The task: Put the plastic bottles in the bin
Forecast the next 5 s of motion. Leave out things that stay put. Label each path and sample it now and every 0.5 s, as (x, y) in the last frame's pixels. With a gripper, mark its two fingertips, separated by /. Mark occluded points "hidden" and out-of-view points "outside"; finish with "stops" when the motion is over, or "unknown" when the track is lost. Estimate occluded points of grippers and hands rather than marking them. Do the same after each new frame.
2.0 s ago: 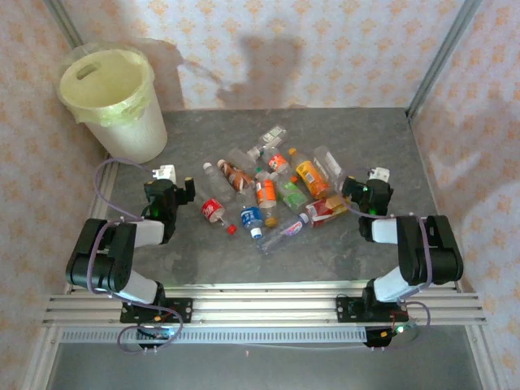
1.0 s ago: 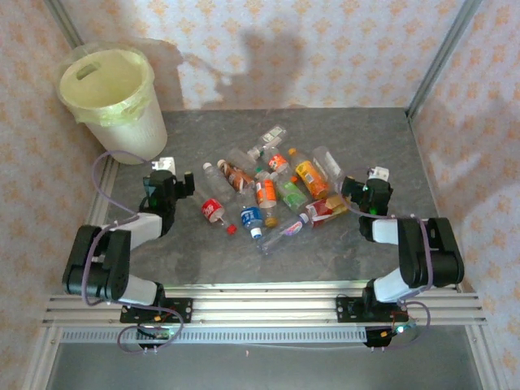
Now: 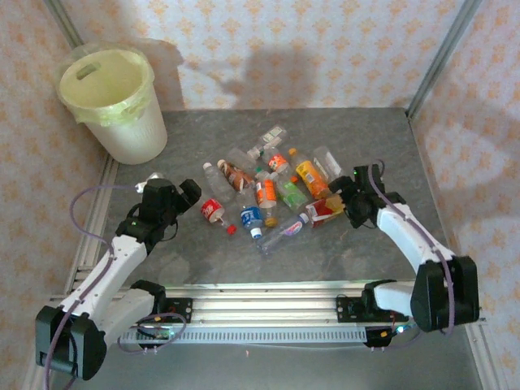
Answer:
amber tea bottle with red label: (329, 209) (329, 209) (331, 210) (332, 207) (320, 176) (303, 160) (290, 155) (233, 135) (131, 84) (105, 63) (101, 50)
robot's left gripper: (172, 205)/(193, 187) (185, 213)/(203, 194) (208, 197)/(227, 184) (251, 186)/(271, 182) (286, 172)/(302, 178) (292, 177)/(306, 185) (290, 174)/(301, 179) (232, 153)/(250, 153) (134, 107)/(154, 98) (92, 70)/(112, 60) (99, 75)/(119, 68)
robot's right gripper: (334, 189)/(349, 213) (333, 196)/(348, 218) (335, 198)/(345, 218) (342, 192)/(349, 207) (318, 157)/(325, 168) (293, 151)/(300, 158) (289, 143)/(298, 154) (312, 134)/(323, 152) (321, 146)/(337, 164) (326, 153)/(346, 170) (336, 159)/(356, 176)

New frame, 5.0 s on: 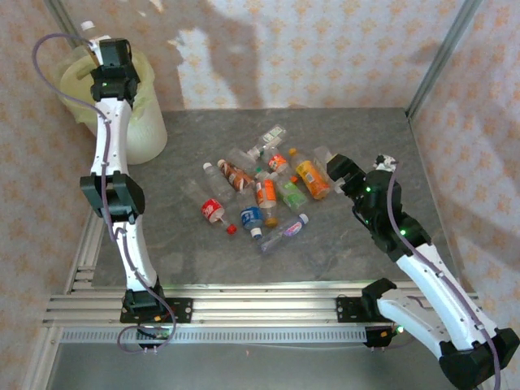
amber tea bottle with red label: (101, 50) (121, 53) (142, 65) hidden hidden hidden hidden hidden hidden hidden hidden
clear water bottle with pink label: (282, 234) (282, 234) (282, 234) (282, 234) (282, 234) (282, 234) (282, 234) (282, 234) (281, 232) (276, 222) (272, 212)
robot's left gripper: (100, 76)/(119, 68) (125, 76)/(143, 68) (134, 79)/(154, 68) (127, 77)/(152, 63) (116, 87)/(144, 70) (184, 141)/(208, 130) (197, 178)/(221, 167) (196, 186)/(220, 173) (197, 190)/(222, 179) (202, 190)/(227, 180) (214, 191)/(238, 185)
robot's right gripper: (336, 159)/(356, 176) (335, 160)/(356, 178) (336, 160)/(356, 178) (337, 165)/(358, 183) (335, 168)/(358, 184) (315, 192)/(342, 202) (299, 209)/(325, 214) (287, 215)/(310, 229) (288, 219)/(303, 230) (289, 209)/(301, 218) (282, 191)/(293, 197)

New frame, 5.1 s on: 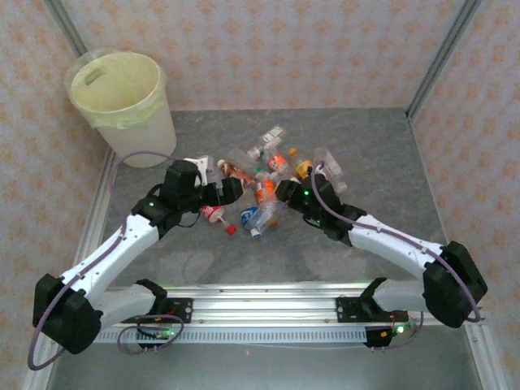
clear water bottle with pink label: (271, 210) (263, 192) (256, 174) (222, 149) (181, 123) (141, 97) (84, 58) (82, 60) hidden hidden hidden
robot's left gripper: (217, 190)/(241, 186) (234, 178)/(253, 188) (250, 189)/(259, 197) (240, 182)/(250, 187) (203, 165)/(217, 165) (146, 120)/(162, 115) (93, 85)/(109, 78) (84, 87)/(101, 80) (69, 90)/(97, 77) (81, 89)/(110, 69) (172, 105)/(200, 92)
robot's right gripper: (280, 186)/(291, 192) (264, 160)/(274, 162) (254, 154)/(264, 156) (248, 147)/(268, 151) (282, 144)/(307, 155) (294, 151)/(320, 163) (299, 153)/(326, 165) (307, 156)/(335, 169) (313, 162)/(340, 175) (321, 162)/(347, 176) (326, 168)/(354, 178)

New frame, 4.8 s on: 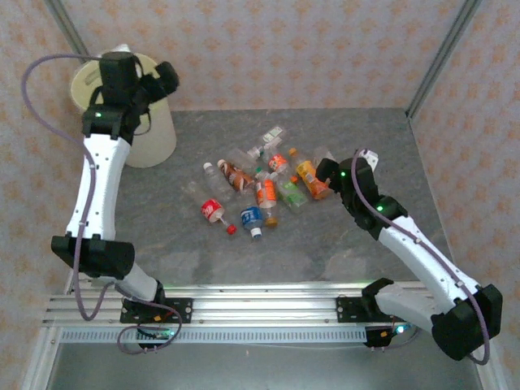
clear square bottle with white label: (329, 168) (329, 168) (329, 168) (330, 168) (334, 168) (334, 160) (305, 141) (269, 137) (256, 137) (244, 138) (193, 128)
robot's left gripper: (136, 89)/(165, 72) (182, 134)/(209, 123) (175, 149)/(203, 137) (173, 153)/(201, 141) (176, 157)/(203, 146) (187, 156)/(213, 146) (208, 147)/(227, 140) (235, 138)/(245, 137) (253, 128)/(256, 128) (240, 125)/(248, 124) (174, 122)/(189, 117)
robot's right gripper: (327, 164)/(354, 177) (324, 179)/(352, 184) (327, 173)/(352, 171) (324, 174)/(342, 171) (330, 174)/(343, 172) (336, 165)/(350, 165) (299, 148)/(311, 149) (267, 145)/(274, 144) (253, 157)/(257, 155) (259, 147)/(277, 144) (308, 149)/(336, 158)

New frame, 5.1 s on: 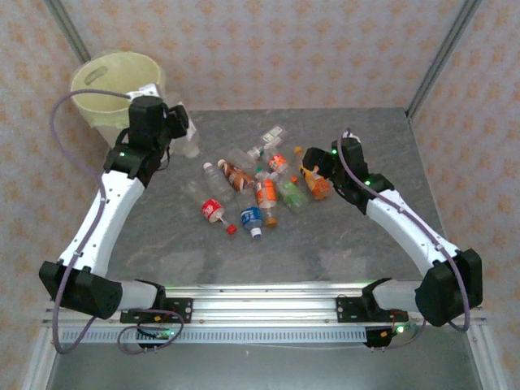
clear square bottle with white label: (180, 125) (130, 76) hidden hidden hidden hidden hidden hidden hidden hidden hidden
clear bottle with green label: (290, 193) (290, 193) (290, 193) (290, 193) (290, 193) (290, 193) (289, 192) (288, 192) (291, 186) (290, 166) (273, 152)
robot's left gripper: (162, 117)/(178, 111) (101, 62)/(119, 54) (91, 56)/(107, 47) (95, 79)/(118, 65) (109, 74)/(136, 55) (141, 88)/(168, 71) (145, 133)/(169, 115) (151, 139)/(173, 119) (155, 144)/(177, 125) (171, 145)/(193, 130) (204, 148)/(225, 138)
robot's right gripper: (311, 155)/(338, 165) (316, 160)/(344, 171) (319, 162)/(347, 173) (318, 167)/(346, 175) (310, 184)/(339, 185) (292, 199)/(315, 195) (286, 201)/(308, 195) (285, 203)/(304, 197) (291, 202)/(304, 198) (289, 182)/(303, 179) (269, 166)/(282, 164)

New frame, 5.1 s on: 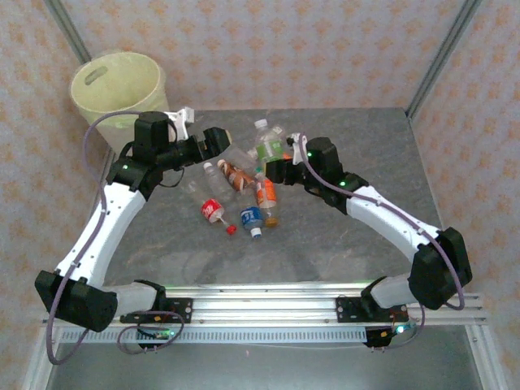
clear bottle with green label: (269, 149) (243, 149) (238, 147) (224, 145) (188, 130) (137, 97) hidden hidden hidden hidden hidden
robot's left gripper: (208, 147)/(229, 138) (223, 149)/(244, 142) (226, 148)/(245, 142) (221, 142)/(235, 137) (168, 121)/(183, 113) (118, 85)/(137, 77) (79, 69)/(97, 60) (60, 81)/(78, 71) (60, 88)/(86, 71) (72, 73)/(99, 50) (113, 93)/(136, 73)
robot's right gripper: (266, 166)/(278, 164) (240, 168)/(251, 163) (234, 168)/(243, 162) (229, 168)/(248, 159) (255, 156)/(282, 152) (272, 153)/(301, 154) (278, 153)/(308, 155) (282, 157)/(312, 159) (287, 154)/(317, 158) (290, 156)/(320, 161) (290, 160)/(321, 165)

